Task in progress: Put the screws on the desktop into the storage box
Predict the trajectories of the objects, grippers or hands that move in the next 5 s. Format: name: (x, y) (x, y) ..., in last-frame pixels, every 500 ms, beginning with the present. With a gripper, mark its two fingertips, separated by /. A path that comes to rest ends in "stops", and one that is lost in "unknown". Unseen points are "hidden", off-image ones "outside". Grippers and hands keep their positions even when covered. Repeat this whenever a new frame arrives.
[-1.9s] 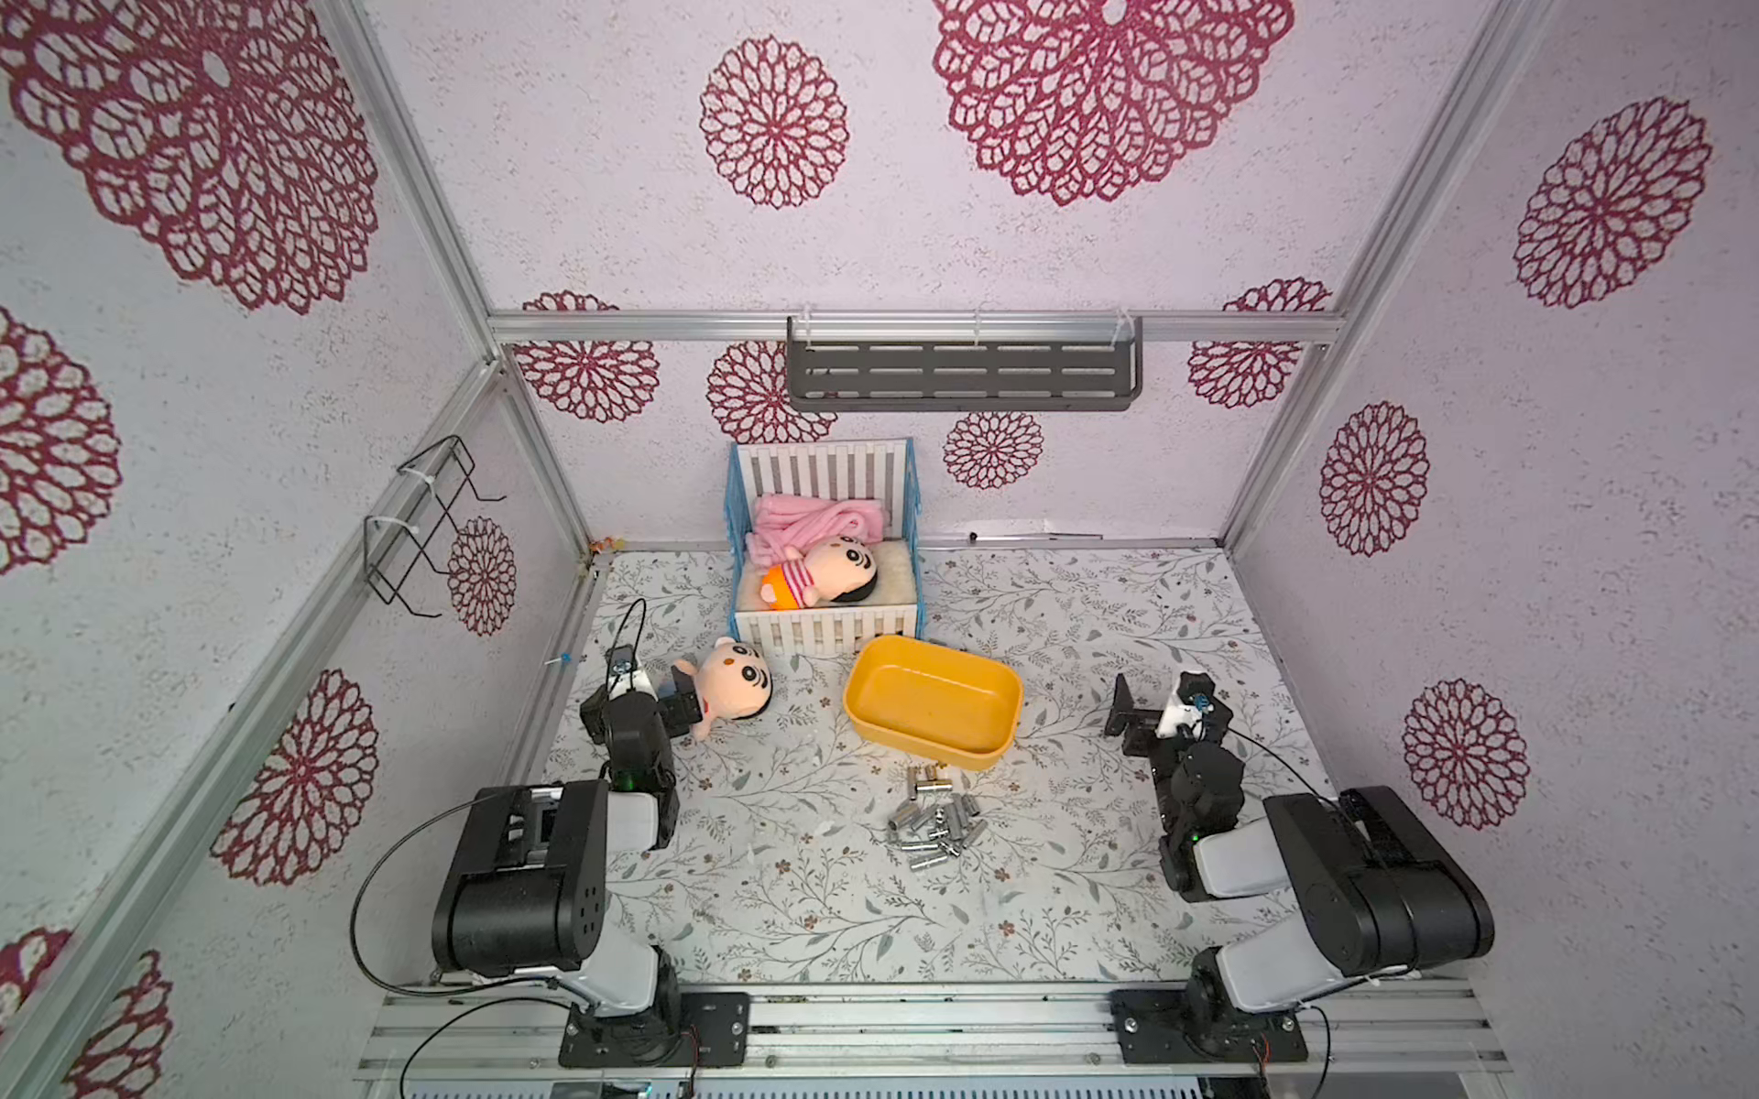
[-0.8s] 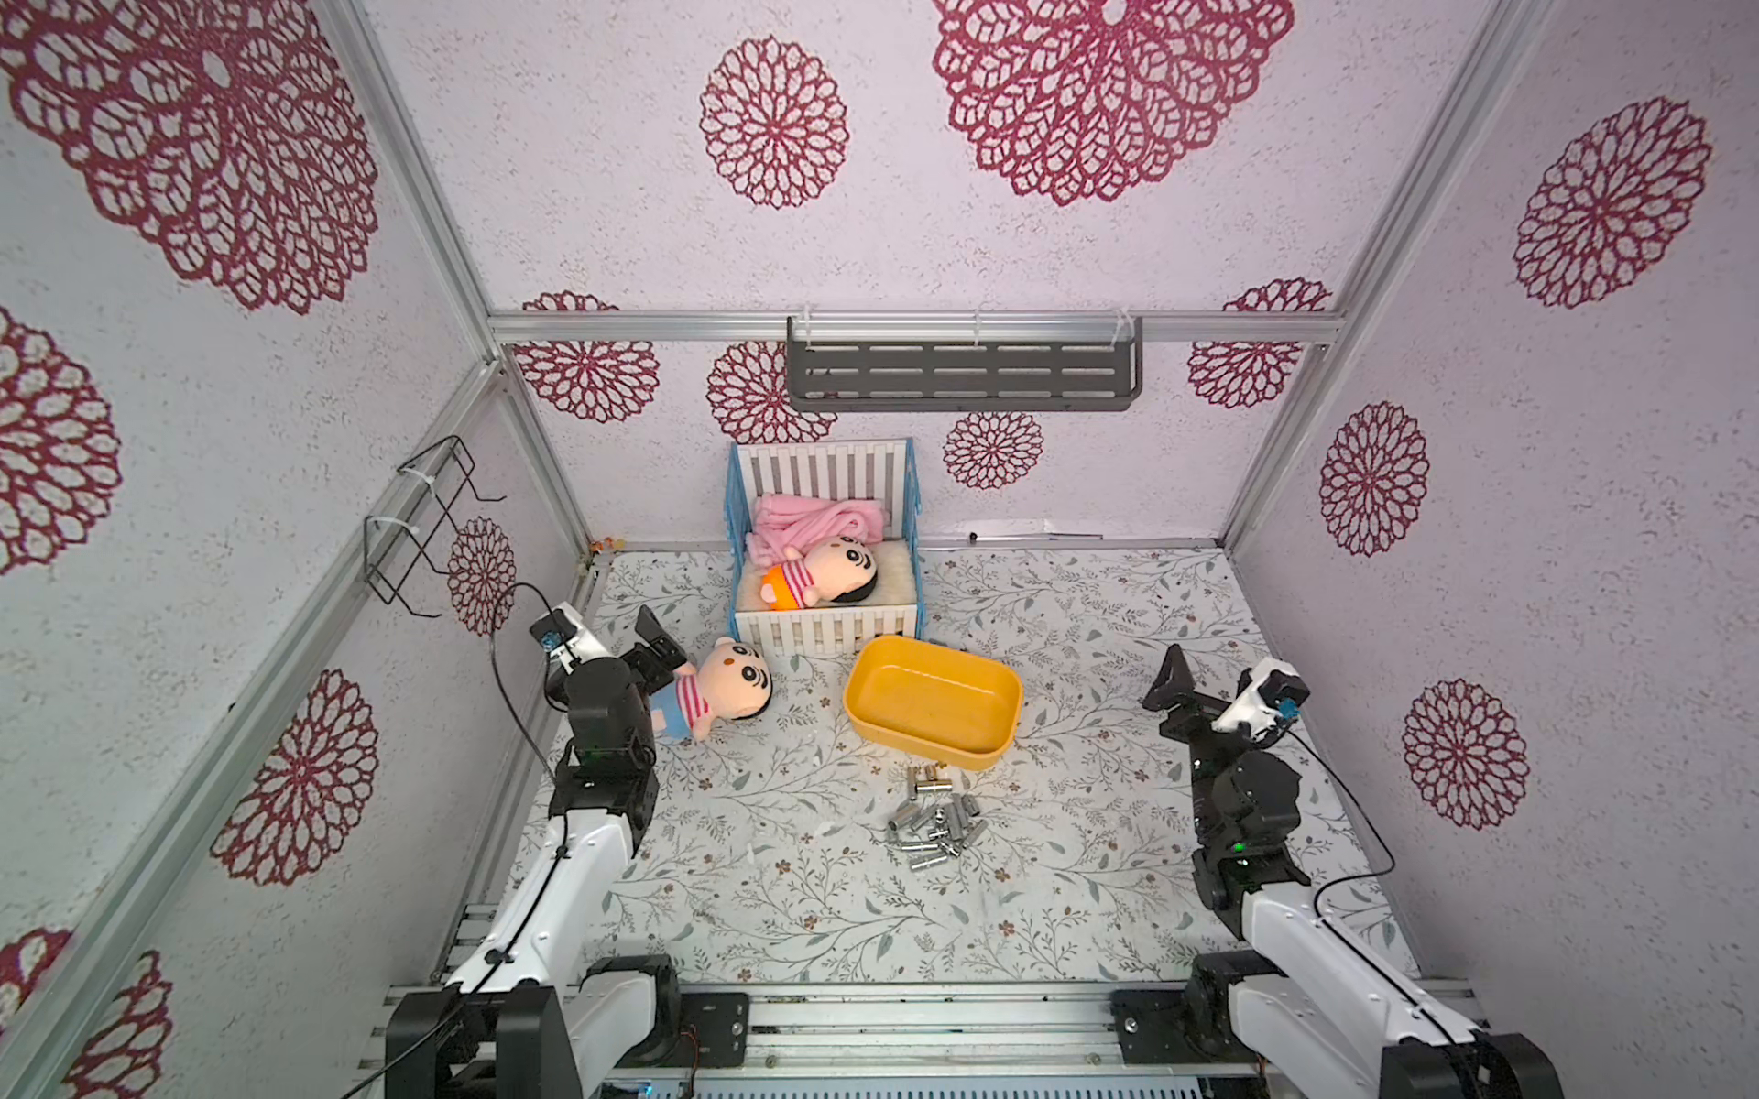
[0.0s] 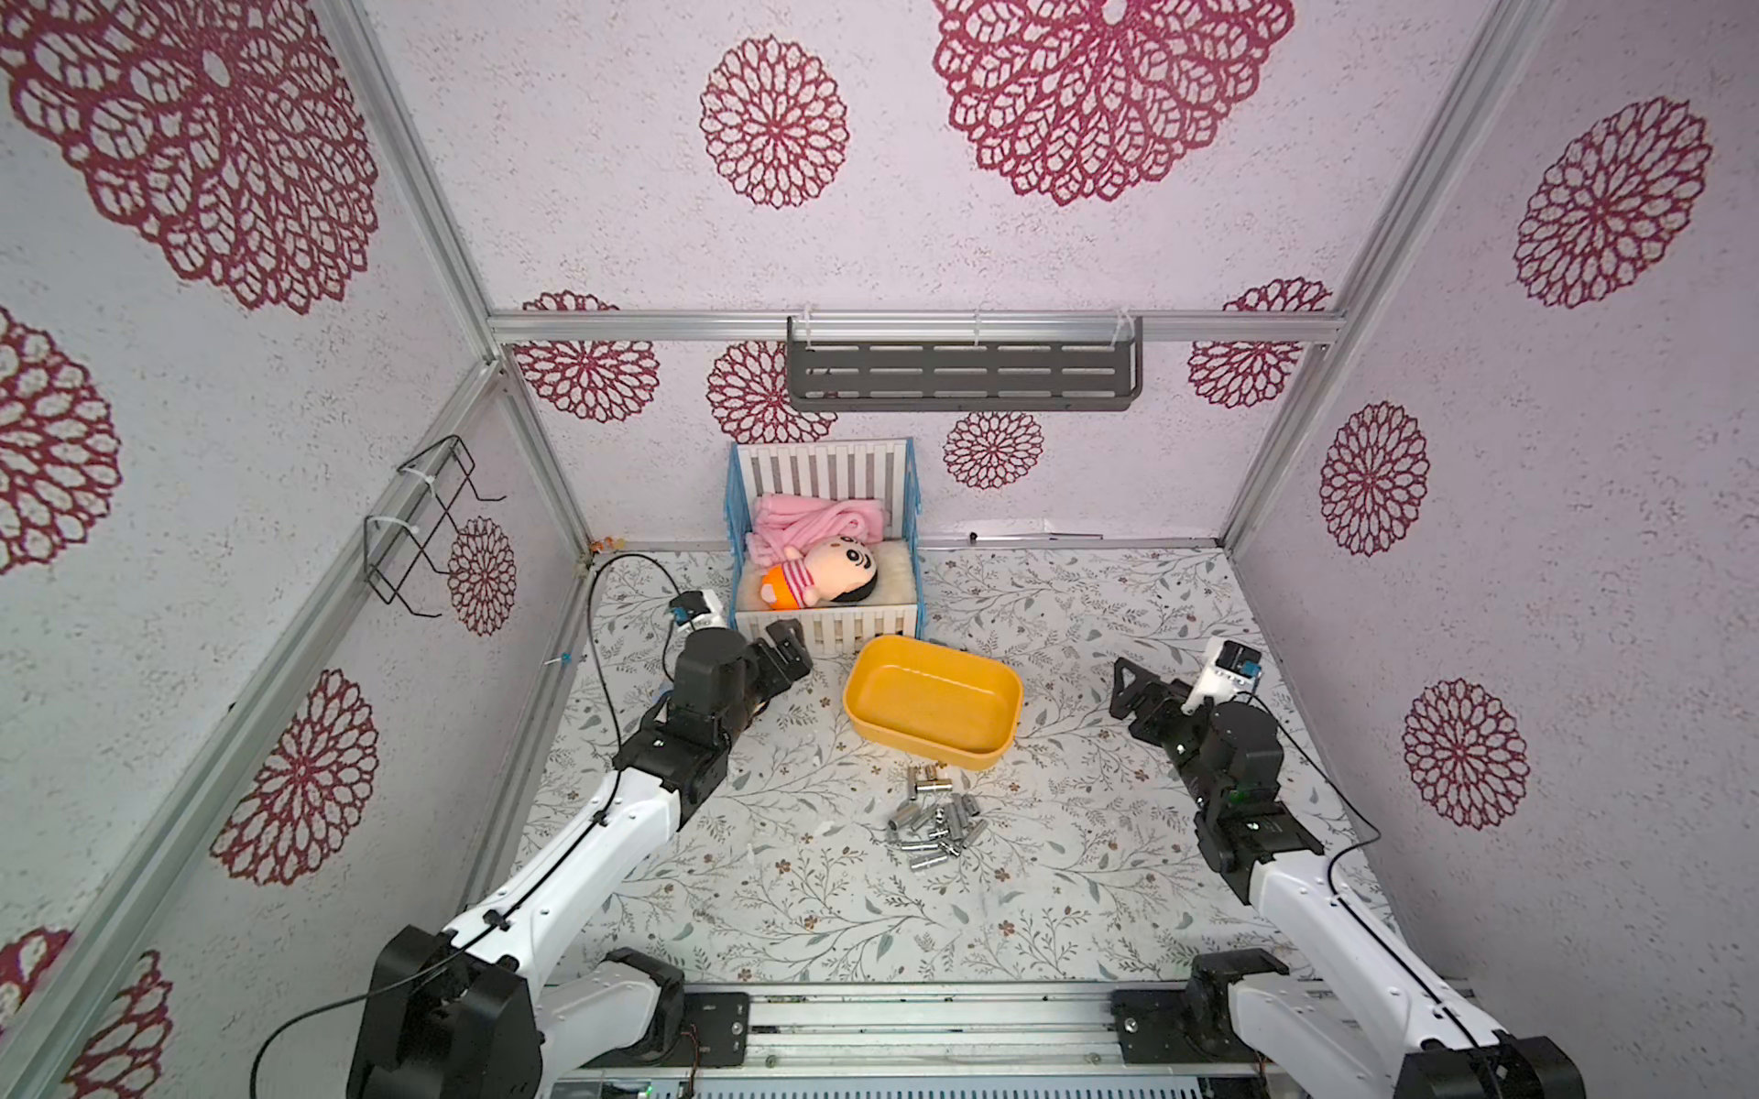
robot's left gripper: (743, 657)/(800, 626) (808, 757)/(871, 747) (819, 767)/(879, 761) (839, 772)/(898, 772) (841, 773)/(900, 776) (835, 766)/(896, 771) stops
robot's right gripper: (1115, 662)/(1167, 681) (1012, 764)/(1044, 757) (988, 793)/(1013, 786) (963, 798)/(985, 790) (965, 800)/(984, 794) (966, 802)/(983, 796) (965, 800)/(982, 794) (976, 797)/(988, 793) (1010, 768)/(1022, 766) (951, 704)/(963, 702) (972, 701)/(986, 700)

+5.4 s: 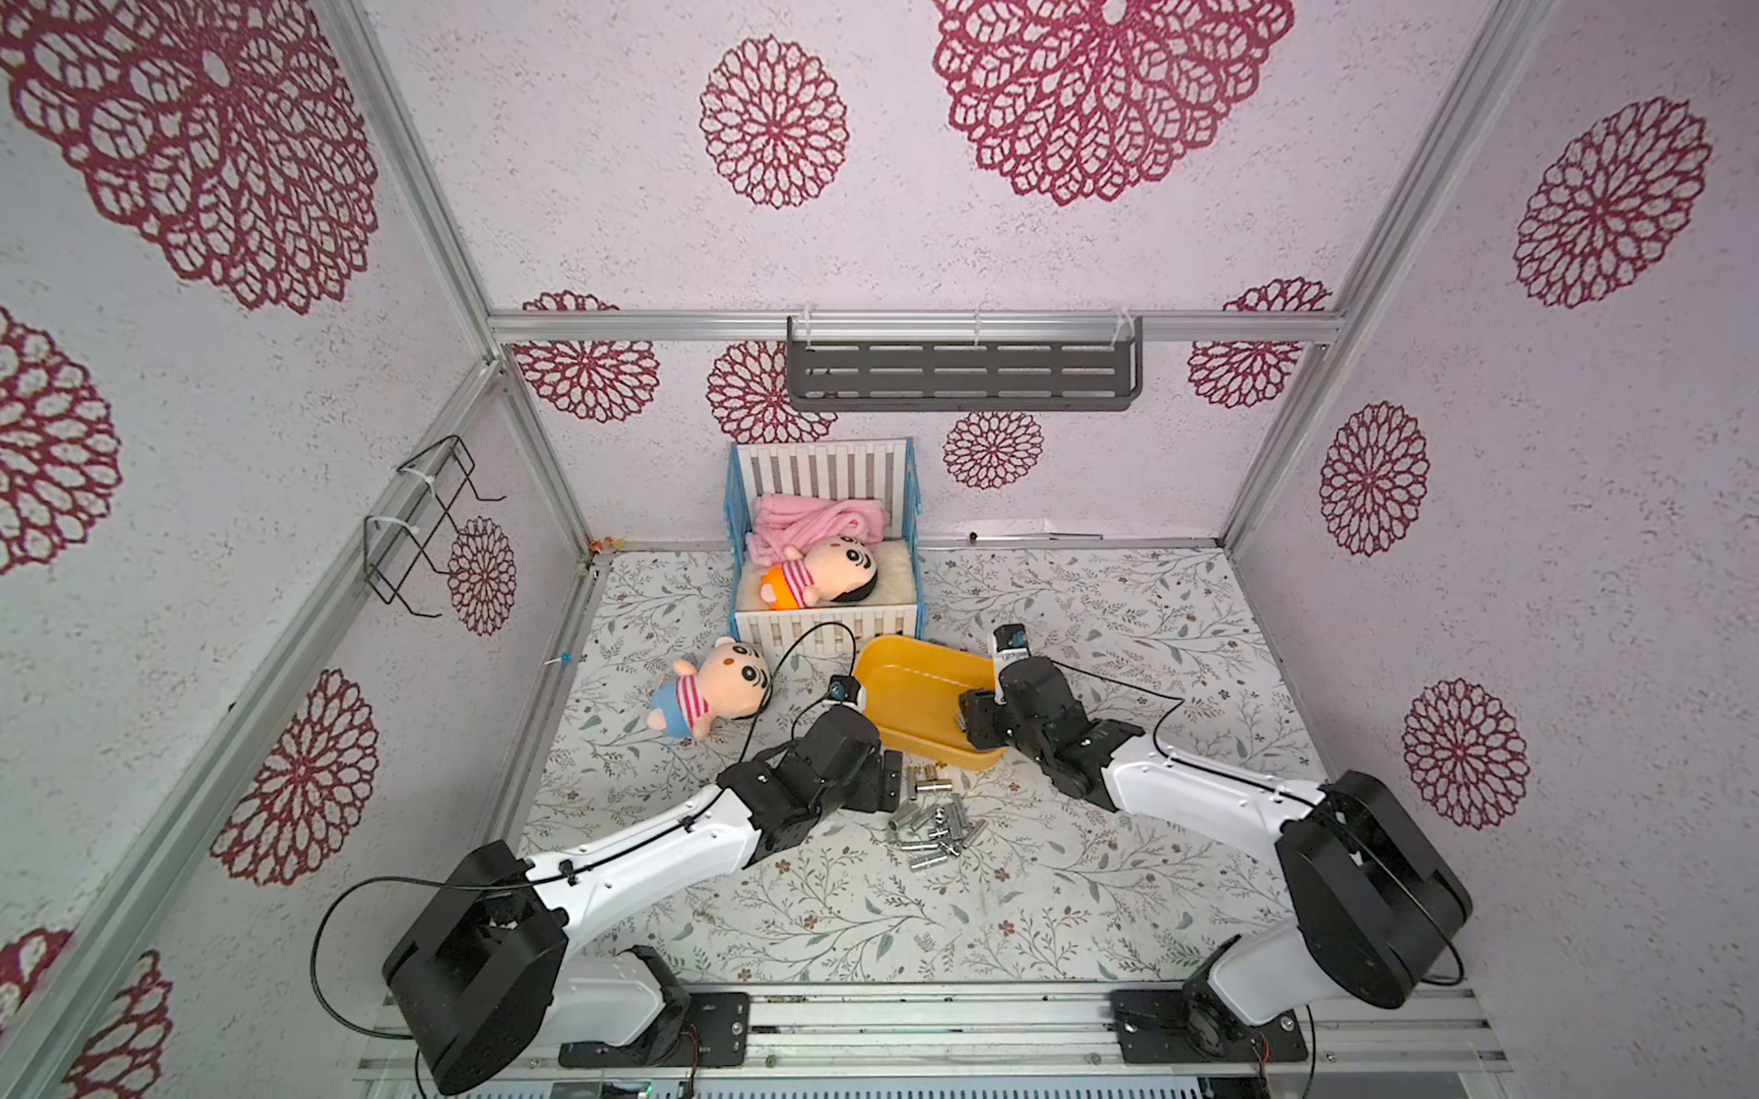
robot's right gripper: (960, 699)/(992, 696) (987, 783)/(1031, 769) (972, 844)/(1011, 823) (962, 858)/(1000, 836) (964, 854)/(1001, 835) (962, 855)/(1001, 835) (957, 852)/(996, 831) (956, 846)/(990, 829) (968, 841)/(996, 829) stops

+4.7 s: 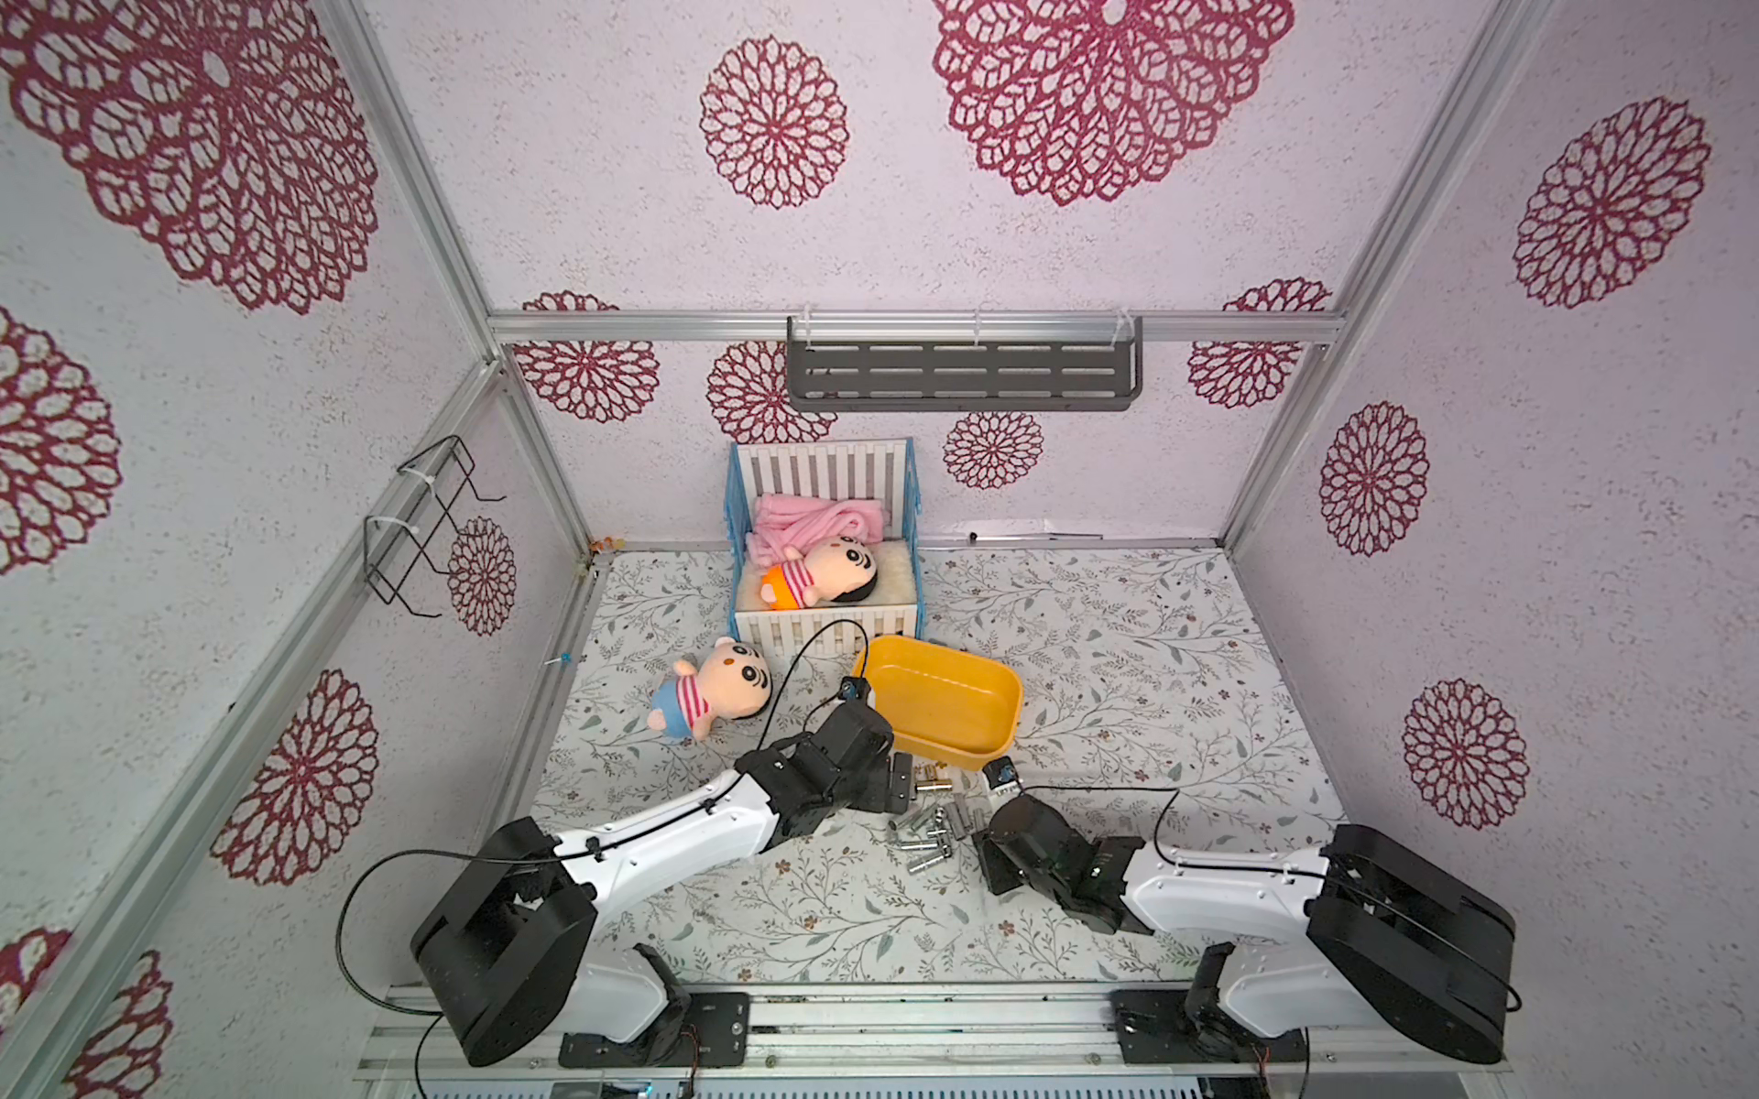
silver metal screw: (976, 838) hidden hidden hidden hidden hidden (940, 712) stops
robot's left gripper: (838, 764)/(907, 775) (836, 763)/(905, 773) (835, 761)/(903, 773) (826, 752)/(894, 763) (827, 749)/(893, 763) (839, 747)/(907, 767) (861, 766)/(910, 787) (880, 796)/(919, 819) (884, 808)/(915, 829) (890, 814)/(915, 831) (891, 822)/(910, 836)
robot's right gripper: (975, 839)/(998, 830) (981, 831)/(996, 826) (993, 828)/(1001, 825) (982, 767)/(990, 765) (947, 680)/(955, 680) (935, 696)/(960, 691) (970, 715)/(996, 710) (1007, 772)/(1033, 767) stops

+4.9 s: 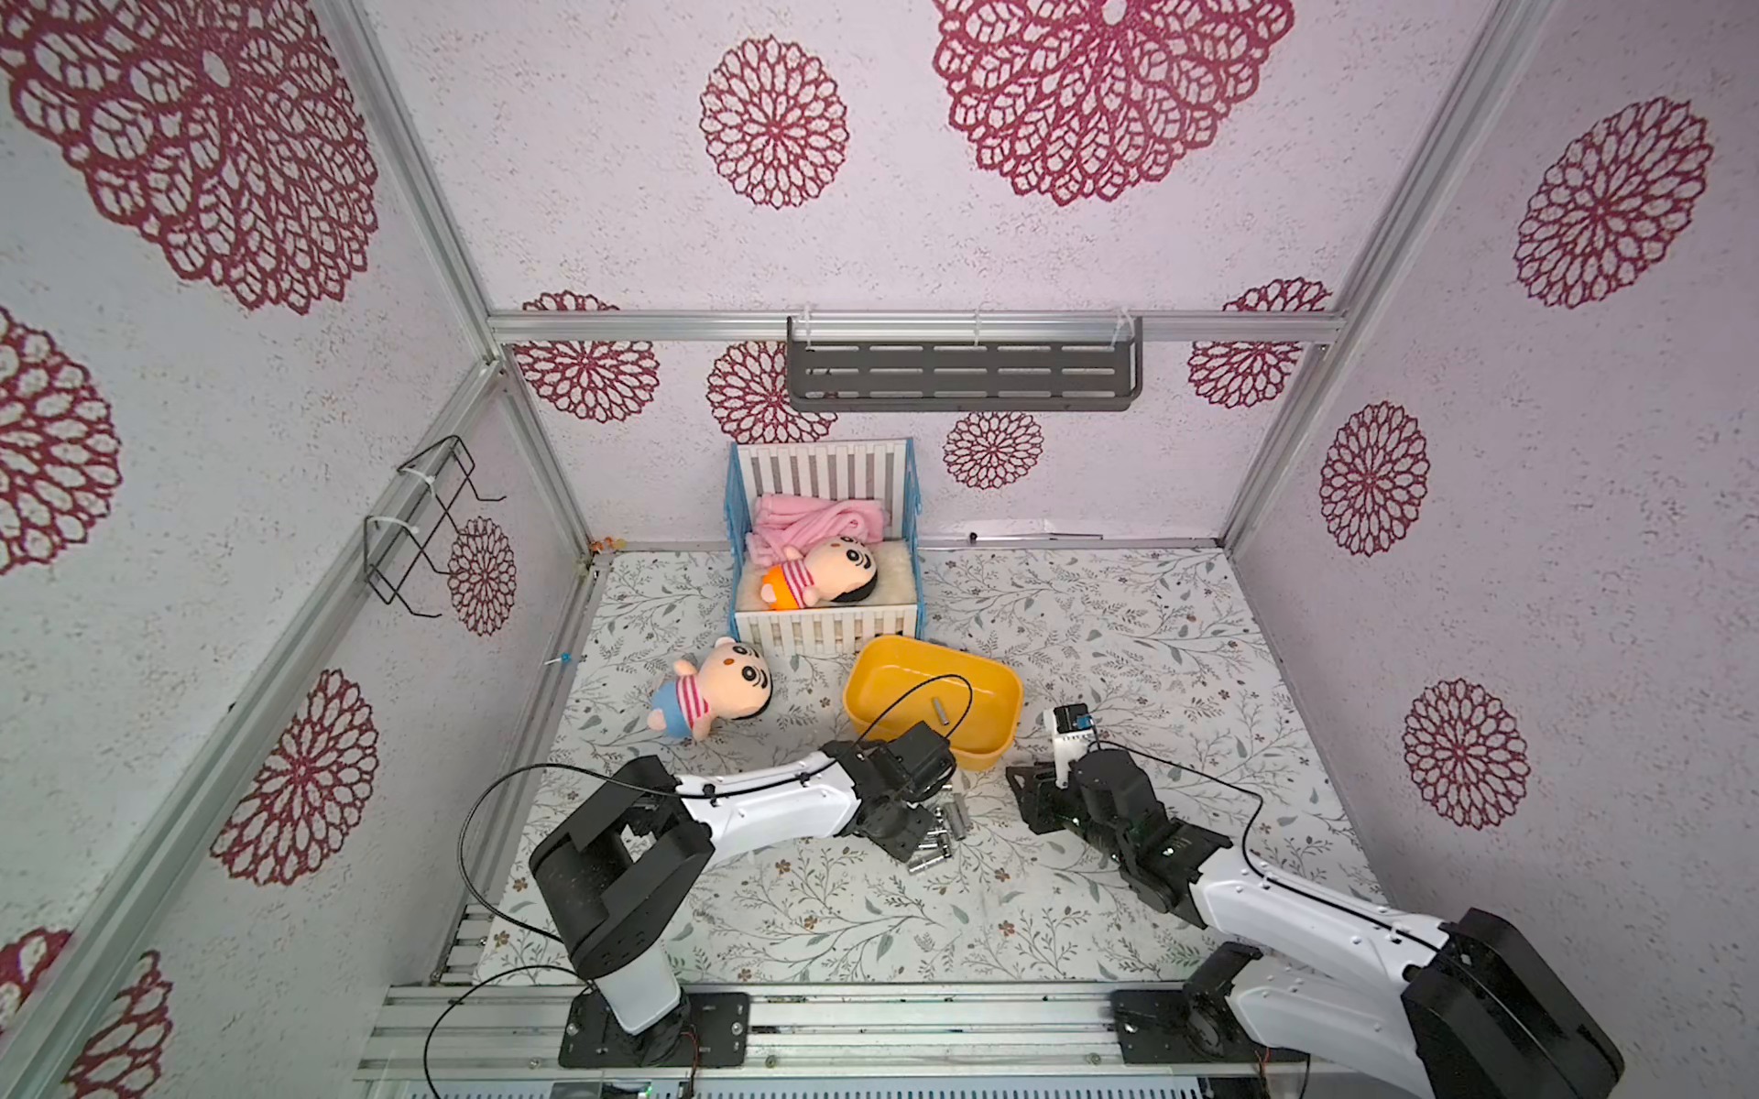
robot's left gripper: (891, 821)/(910, 835) (894, 824)/(907, 834) (895, 815)/(907, 826) (941, 727)/(954, 735) (906, 701)/(919, 707) (876, 701)/(925, 712) (831, 793)/(898, 805) (839, 775)/(906, 789) stops
robot's right gripper: (1007, 772)/(1033, 767) (1007, 772)/(1033, 767) (1007, 772)/(1033, 767) (1012, 767)/(1039, 762) (1011, 771)/(1040, 767) (999, 781)/(1027, 774) (972, 806)/(994, 797) (955, 811)/(974, 803) stops

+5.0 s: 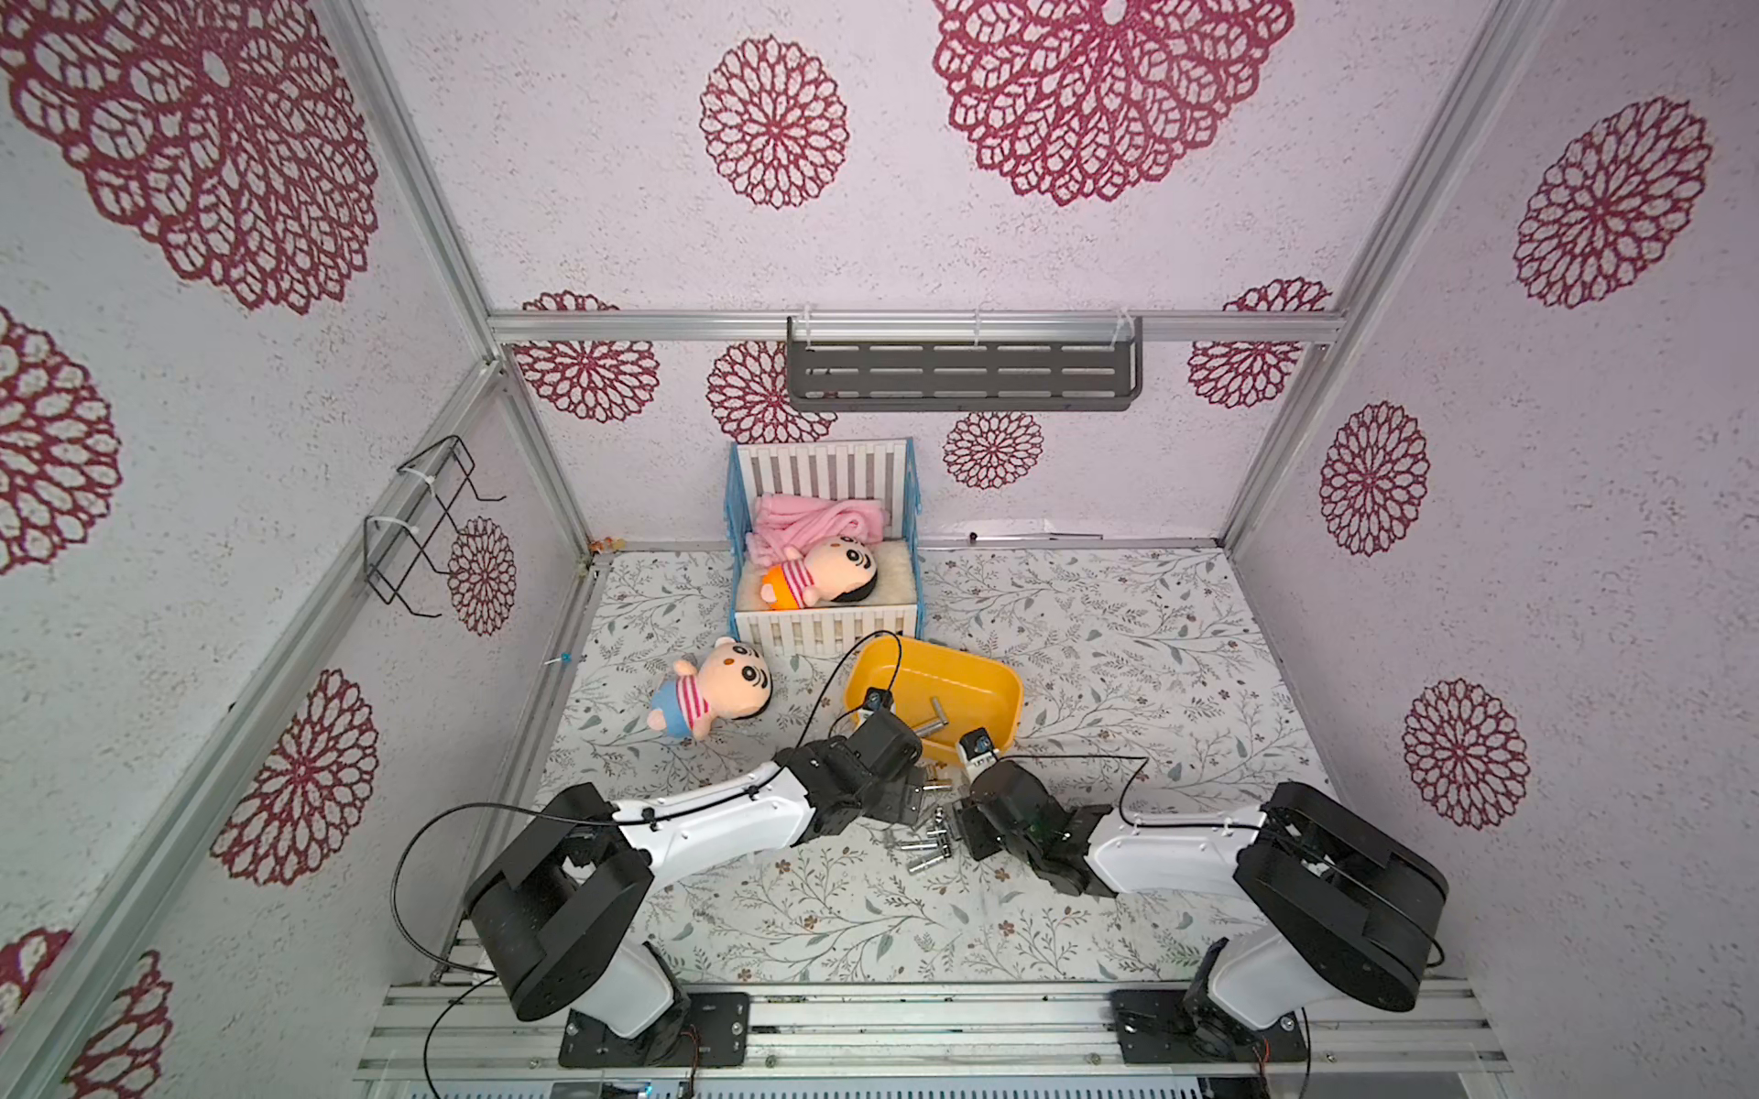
robot's right gripper: (965, 804)/(972, 801) (993, 758)/(1001, 756) (964, 706)/(971, 706) (951, 711)/(973, 707) (980, 811)/(1004, 801) (960, 828)/(982, 816) (948, 826)/(970, 814) (949, 828)/(967, 817) (952, 827)/(968, 818) (969, 820)/(980, 814) (956, 777)/(967, 773)

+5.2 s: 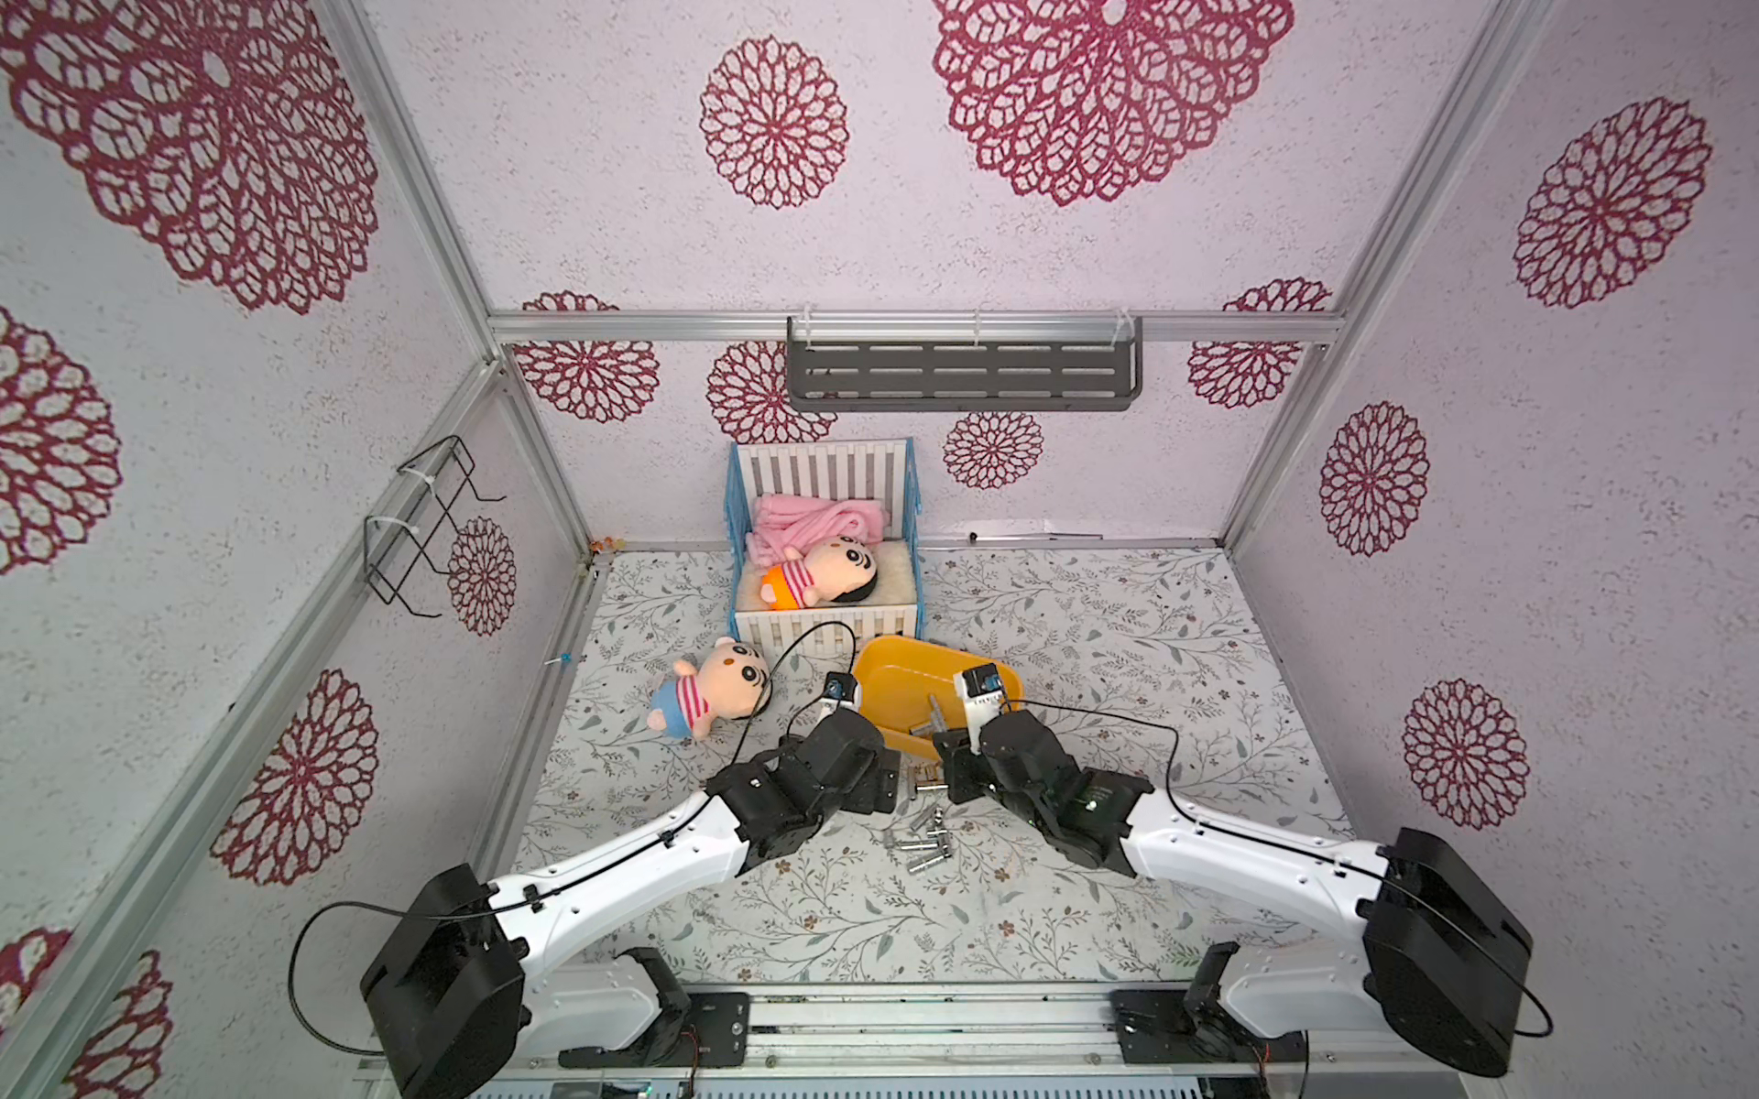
robot's right gripper: (937, 737)/(949, 734) (938, 692)/(951, 692) (932, 705)/(965, 702) (958, 813)/(984, 805) (937, 824)/(962, 817) (920, 811)/(944, 805) (928, 818)/(948, 813) (925, 811)/(939, 808) (923, 809)/(938, 806) (926, 806)/(940, 803) (942, 767)/(955, 765)

